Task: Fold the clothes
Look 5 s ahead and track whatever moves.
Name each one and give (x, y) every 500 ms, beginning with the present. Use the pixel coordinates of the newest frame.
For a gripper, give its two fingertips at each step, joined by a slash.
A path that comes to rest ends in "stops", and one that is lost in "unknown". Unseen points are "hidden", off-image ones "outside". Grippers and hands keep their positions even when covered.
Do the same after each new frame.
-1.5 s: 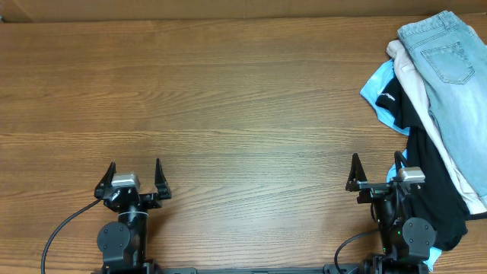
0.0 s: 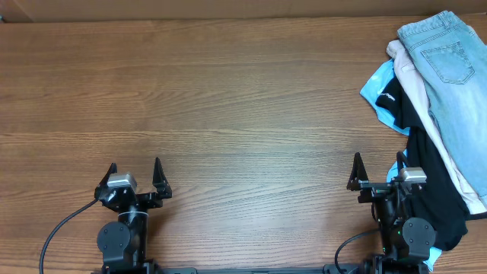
robot's left gripper: (117, 164)/(157, 159) (117, 164)/(157, 159) (115, 164)/(156, 158) (106, 157)/(150, 152) (104, 149)/(153, 150) (95, 96)/(154, 111) (127, 50)/(171, 66) (152, 90)/(185, 95) (147, 100)/(180, 97) (152, 89)/(192, 89) (151, 88)/(191, 88)
robot's right gripper: (357, 154)/(397, 153) (358, 153)/(399, 153) (364, 150)/(406, 150) (366, 148)/(410, 145) (372, 149)/(420, 143) (380, 123)/(433, 110) (365, 80)/(406, 81) (341, 96)/(371, 106) (389, 91)/(424, 110) (448, 100)/(481, 127) (426, 113)/(456, 134)

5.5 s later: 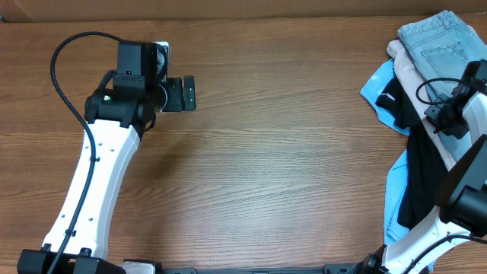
light blue denim shorts: (464, 100) (461, 102) (405, 117) (303, 144) (280, 150) (280, 150) (280, 150) (266, 145) (246, 139) (234, 146) (223, 153)
robot's left gripper: (151, 88)/(191, 88) (150, 80)/(190, 79) (118, 70)/(159, 64) (89, 79)/(130, 68) (90, 82)/(131, 71) (100, 84)/(139, 74) (105, 85)/(144, 75) (85, 73)/(124, 61) (51, 81)/(90, 63) (55, 79)/(94, 63) (145, 75)/(179, 82)
robot's right gripper: (438, 123)/(442, 126) (440, 124)/(440, 124) (378, 96)/(378, 97) (239, 133)/(260, 127) (267, 82)/(299, 80) (281, 90)/(301, 88) (286, 94)/(288, 94) (264, 81)/(264, 81) (131, 161)/(147, 149) (189, 121)/(215, 113) (258, 130)/(284, 133)

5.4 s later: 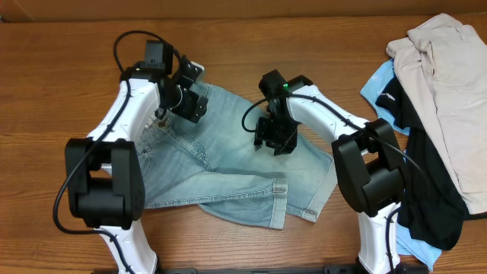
light blue denim shorts: (214, 159) (212, 155) (219, 134) (213, 127) (213, 127) (216, 120) (221, 118) stops
robot's left gripper: (178, 97)/(204, 110) (174, 104)/(202, 116) (163, 95)/(195, 97) (148, 88)/(180, 83) (138, 98)/(170, 93) (131, 92)/(164, 86) (117, 83)/(153, 75) (109, 84)/(149, 74) (112, 84)/(151, 74) (111, 82)/(150, 72) (106, 84)/(145, 75)
robot's right gripper: (257, 149)/(274, 153) (251, 129)/(265, 135) (299, 83)/(312, 92) (310, 90)/(329, 100) (319, 98)/(332, 102) (324, 70)/(325, 70) (315, 64)/(344, 75) (305, 85)/(338, 97) (281, 130)/(304, 137) (288, 121)/(296, 123) (306, 116)/(306, 116)

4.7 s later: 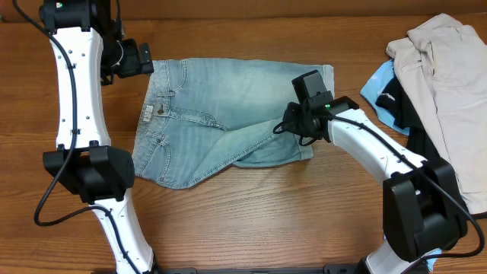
light blue denim shorts: (222, 117) (222, 117) (222, 117) (223, 117) (228, 116) (233, 120) (235, 125) (235, 126) (235, 127) (235, 127) (242, 124)
robot's left gripper: (111, 82)/(150, 72) (94, 87)/(133, 76) (86, 88)/(124, 75) (85, 85)/(124, 73) (85, 84)/(124, 71) (85, 85)/(124, 74) (89, 84)/(128, 73) (91, 81)/(130, 71) (103, 76)/(142, 67) (110, 75)/(148, 67) (118, 75)/(156, 68)
robot's right gripper: (293, 125)/(293, 125) (309, 114)/(317, 116) (291, 119)/(309, 126) (291, 122)/(293, 123) (304, 107)/(305, 108) (324, 156)/(326, 156) (317, 199)/(334, 203) (314, 149)/(343, 159) (312, 162)/(337, 169) (324, 160)/(325, 160) (340, 121)/(347, 123)

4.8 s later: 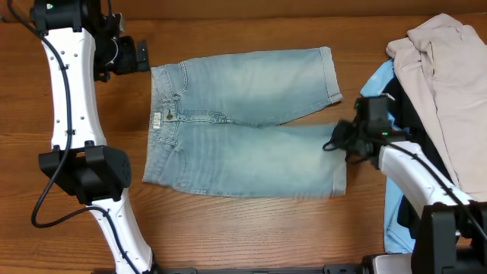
light blue denim shorts: (240, 125) (246, 121) (246, 121) (246, 121) (230, 118) (219, 116) stops
robot's left gripper: (113, 76)/(151, 68) (133, 81)/(170, 76) (177, 120)/(210, 117) (177, 129)/(209, 127) (152, 114)/(185, 112) (136, 96)/(174, 93) (104, 116)/(152, 104) (106, 177)/(134, 145) (114, 176)/(130, 146) (120, 179)/(134, 154) (117, 173)/(130, 150)
robot's right gripper: (341, 133)/(341, 133) (326, 122)/(355, 135) (322, 127)/(350, 141) (322, 130)/(350, 144) (323, 132)/(351, 147) (330, 106)/(361, 121) (313, 132)/(350, 144) (313, 136)/(348, 158) (312, 141)/(347, 163) (310, 145)/(343, 165) (305, 156)/(337, 174)

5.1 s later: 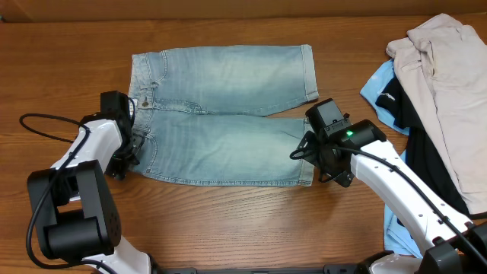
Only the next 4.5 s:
robot's left gripper: (117, 174)/(131, 150) (123, 160)/(127, 153) (124, 157)/(125, 156) (124, 157)/(125, 156) (125, 157)/(125, 156) (125, 157)/(125, 156) (125, 157)/(125, 156) (124, 157)/(125, 156) (125, 159)/(125, 158) (129, 166)/(129, 166)
robot's right gripper: (304, 154)/(336, 173) (302, 151)/(333, 169) (292, 148)/(314, 160) (290, 179)/(312, 193) (285, 185)/(304, 196) (288, 186)/(301, 194) (288, 183)/(308, 192) (288, 182)/(308, 187) (299, 191)/(301, 192) (310, 160)/(312, 161)

